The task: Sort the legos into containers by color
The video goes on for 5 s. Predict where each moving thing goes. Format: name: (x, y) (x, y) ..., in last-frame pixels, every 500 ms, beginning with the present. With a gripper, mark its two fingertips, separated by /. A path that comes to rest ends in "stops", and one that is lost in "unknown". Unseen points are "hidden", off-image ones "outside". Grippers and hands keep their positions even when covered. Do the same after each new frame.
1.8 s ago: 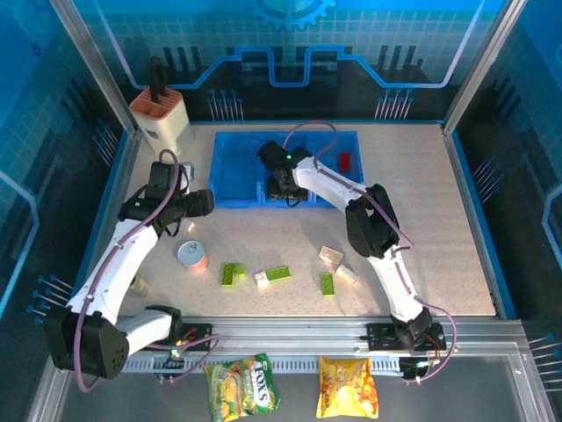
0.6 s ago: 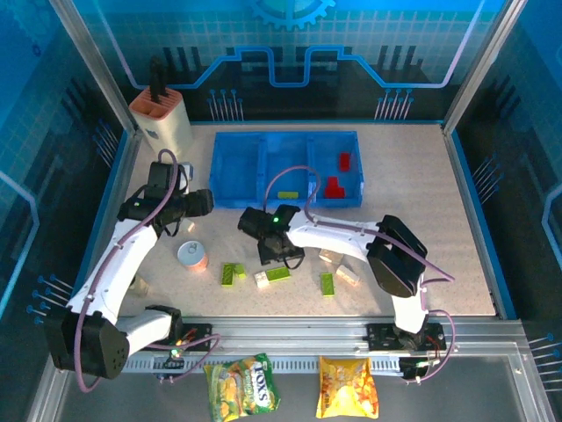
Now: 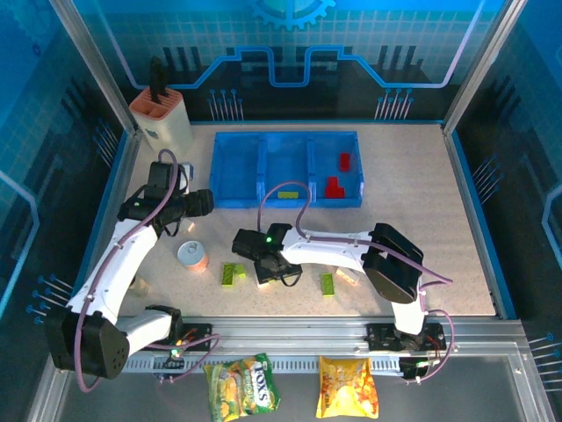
long green lego brick: (278, 274) (278, 274) (278, 274) (278, 274) (278, 274) (278, 275) (278, 275) (278, 274) (283, 264) (287, 244) (288, 210)
robot's right gripper: (269, 275)/(291, 269) (270, 274)/(291, 269) (268, 276)/(291, 270) (268, 276)/(292, 270) (266, 275)/(290, 270) (267, 275)/(289, 270) (268, 275)/(290, 270) (268, 275)/(289, 270) (272, 271)/(292, 266) (277, 245)/(298, 242) (278, 205)/(299, 205)

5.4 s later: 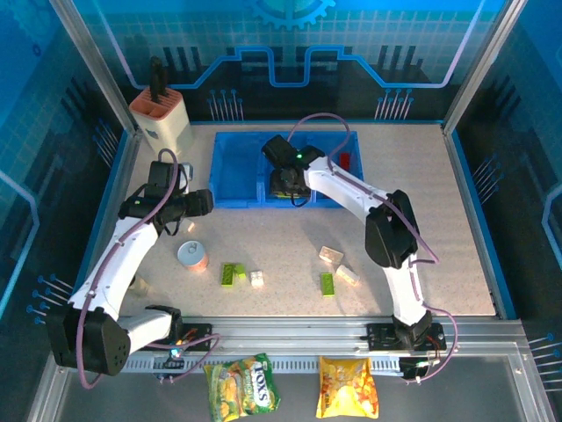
robot's left gripper: (183, 202)/(206, 200) (183, 202)/(206, 200) (183, 202)/(206, 200) (183, 202)/(206, 200) (184, 203)/(207, 201) (190, 205)/(213, 204) (222, 224)/(243, 223) (240, 255)/(259, 254) (246, 271)/(263, 270) (247, 279)/(260, 278) (250, 276)/(260, 275)
robot's right gripper: (279, 190)/(299, 191) (277, 182)/(296, 184) (278, 186)/(298, 186) (278, 185)/(299, 186) (285, 172)/(307, 173) (305, 209)/(328, 209) (325, 227)/(348, 227) (330, 230)/(353, 232) (333, 229)/(355, 231) stops

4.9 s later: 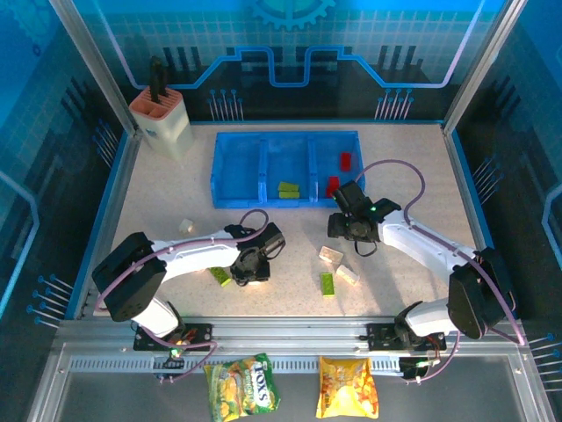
small white lego brick: (255, 278) (256, 264) (241, 225) (239, 191) (239, 173) (242, 178) (244, 179) stops
robot's left gripper: (248, 278)/(259, 277) (251, 263)/(262, 262) (238, 225)/(248, 225) (232, 190)/(242, 190) (234, 172)/(244, 172) (238, 178)/(247, 178) (240, 180)/(251, 180) (235, 162)/(248, 161) (223, 186)/(237, 185) (218, 221)/(233, 221) (195, 225)/(211, 223)
robot's right gripper: (336, 229)/(358, 231) (338, 231)/(360, 233) (347, 230)/(370, 233) (359, 231)/(382, 235) (364, 233)/(388, 238) (366, 235)/(390, 239) (366, 235)/(390, 240) (360, 235)/(384, 238) (351, 239)/(374, 239) (347, 243)/(370, 242) (344, 245)/(366, 244)

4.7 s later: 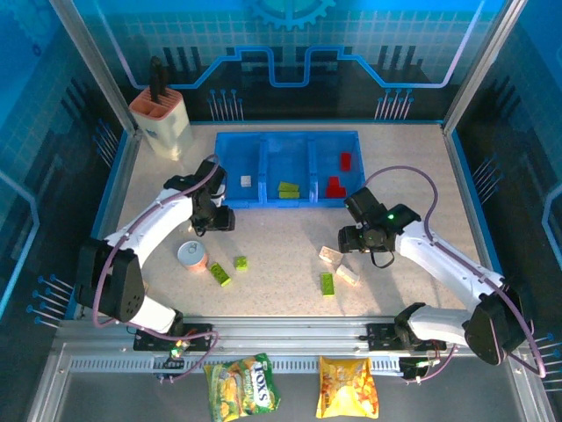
robot's left gripper: (213, 228)/(228, 227) (183, 227)/(201, 223) (178, 227)/(198, 222) (179, 230)/(197, 224) (181, 229)/(195, 225) (176, 222)/(193, 218) (177, 224)/(196, 221) (180, 227)/(196, 224) (183, 228)/(196, 226) (180, 220)/(193, 218) (180, 215)/(196, 213)

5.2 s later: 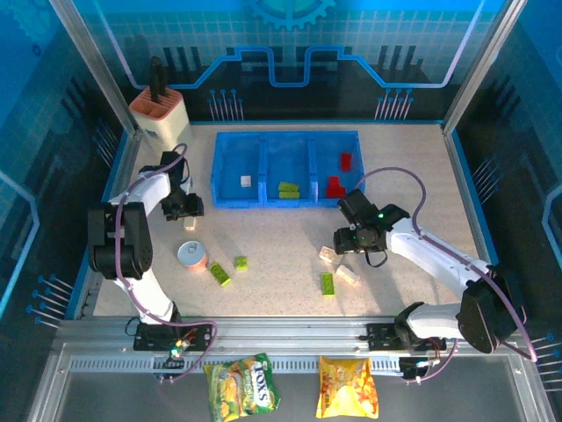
small white lego brick: (190, 223) (190, 223) (189, 224) (186, 214) (204, 189) (231, 171) (242, 173) (246, 167) stops
robot's left gripper: (181, 218)/(198, 216) (184, 223)/(197, 221) (184, 225)/(194, 224) (182, 214)/(190, 213) (198, 186)/(208, 185) (232, 168)/(241, 168) (239, 174)/(247, 174) (243, 167)/(251, 166) (243, 164)/(254, 163) (239, 174)/(250, 173) (229, 177)/(243, 176)
robot's right gripper: (342, 246)/(364, 244) (341, 243)/(363, 241) (341, 244)/(363, 241) (339, 242)/(361, 239) (339, 242)/(361, 239) (344, 242)/(366, 240) (351, 245)/(374, 244) (359, 249)/(382, 249) (359, 249)/(382, 249) (359, 248)/(383, 247) (353, 246)/(376, 243)

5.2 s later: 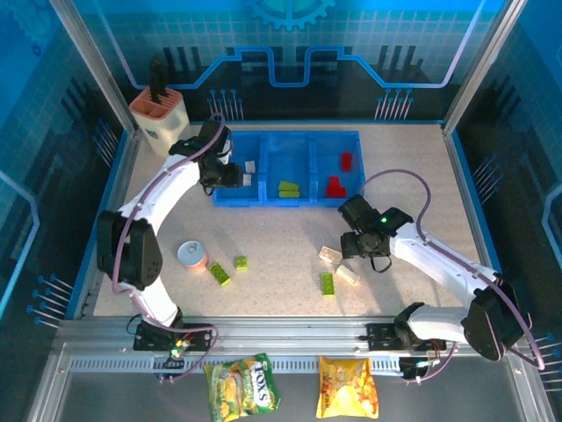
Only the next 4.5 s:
long white lego brick: (348, 275) (348, 275) (348, 275) (348, 275) (350, 270) (354, 260) (317, 245) (281, 229) (250, 213) (245, 195)
robot's left gripper: (222, 182)/(237, 182) (202, 200)/(219, 202) (202, 201)/(219, 203) (200, 200)/(216, 201) (200, 200)/(216, 201) (200, 199)/(216, 200) (197, 197)/(213, 198) (194, 195)/(210, 196) (196, 193)/(213, 193) (194, 192)/(210, 191)
robot's right gripper: (350, 249)/(373, 247) (343, 256)/(374, 266) (338, 261)/(365, 278) (338, 268)/(358, 283) (341, 269)/(358, 281) (347, 258)/(366, 264) (306, 239)/(326, 236) (255, 234)/(274, 230) (233, 213)/(251, 212) (227, 194)/(244, 197)

